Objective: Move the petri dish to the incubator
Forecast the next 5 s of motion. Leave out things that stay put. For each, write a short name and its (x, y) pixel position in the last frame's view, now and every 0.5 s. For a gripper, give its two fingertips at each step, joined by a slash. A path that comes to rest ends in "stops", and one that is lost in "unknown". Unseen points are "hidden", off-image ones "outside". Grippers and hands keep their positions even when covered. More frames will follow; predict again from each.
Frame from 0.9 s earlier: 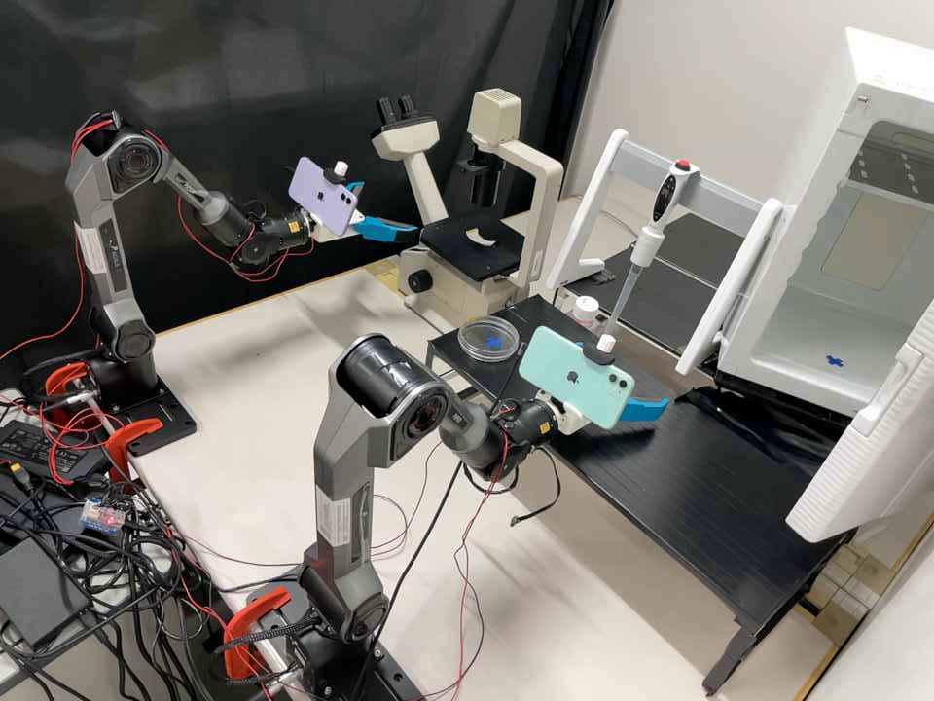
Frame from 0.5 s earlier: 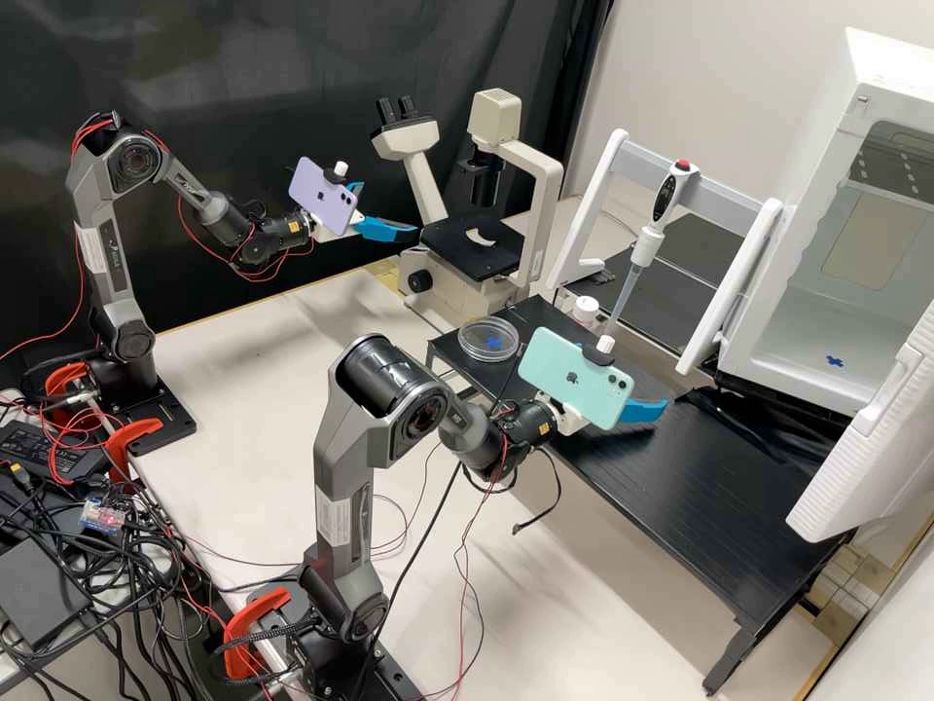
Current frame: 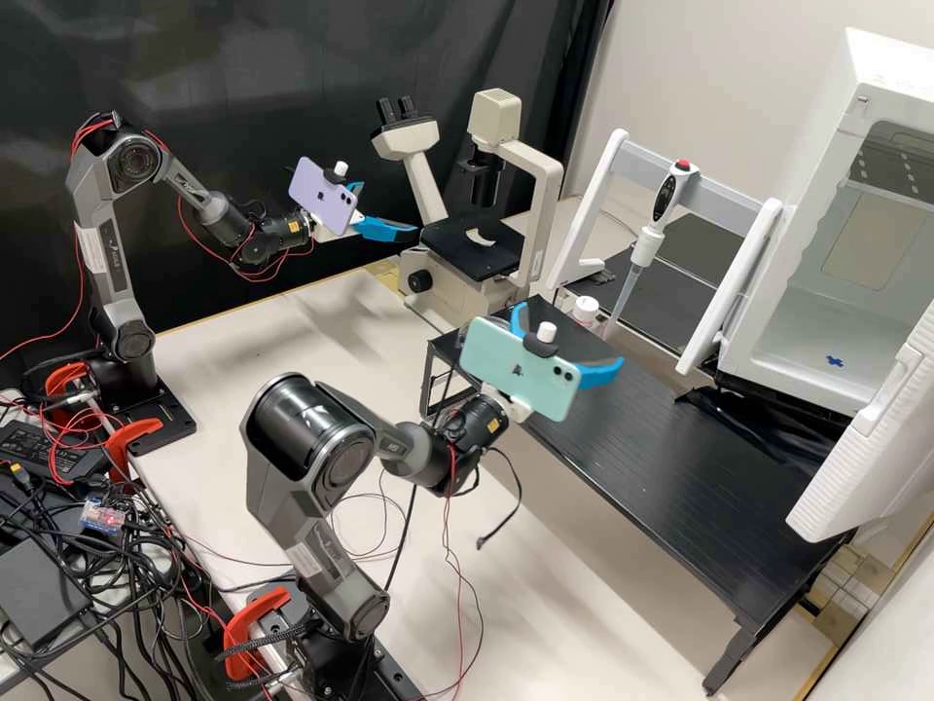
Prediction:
clear petri dish: (489, 339) (489, 339) (489, 339) (491, 337) (514, 344) (549, 358) (583, 373) hidden hidden hidden hidden
robot's right gripper: (613, 367)/(530, 316) (536, 345)/(450, 315) (521, 354)/(469, 335) (529, 358)/(477, 338) (528, 359)/(477, 339) (528, 360)/(477, 340) (577, 379)/(524, 352) (713, 408)/(660, 366) (827, 412)/(773, 366) (885, 396)/(831, 351) (878, 382)/(823, 343)

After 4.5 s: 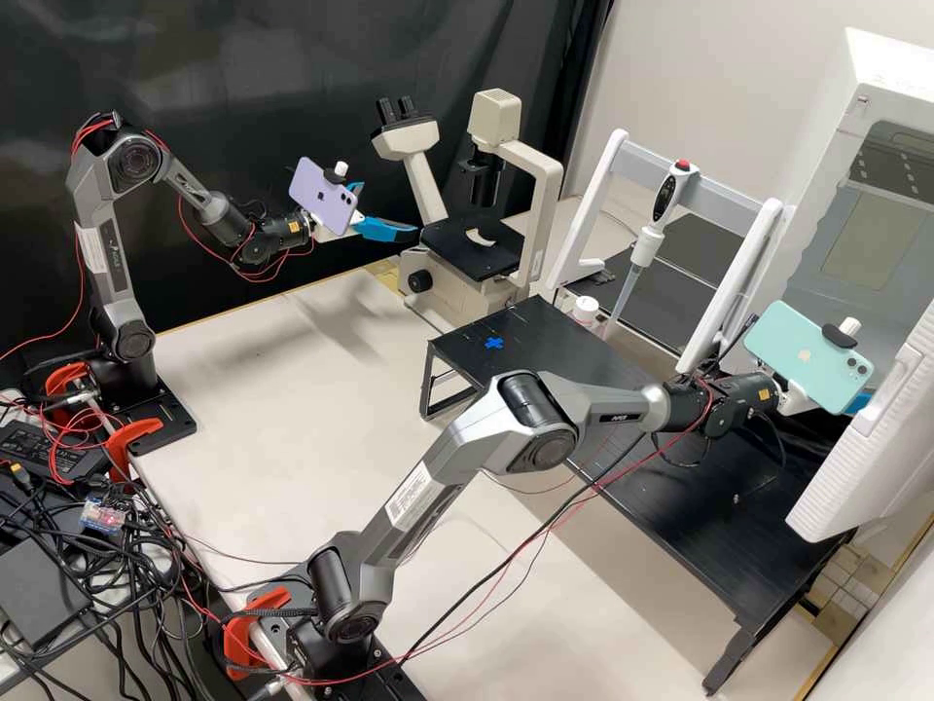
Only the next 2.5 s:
robot's right gripper: (885, 396)/(831, 351) (878, 382)/(823, 343) (889, 403)/(807, 341) (876, 416)/(792, 349) (815, 425)/(726, 354) (656, 393)/(571, 326)

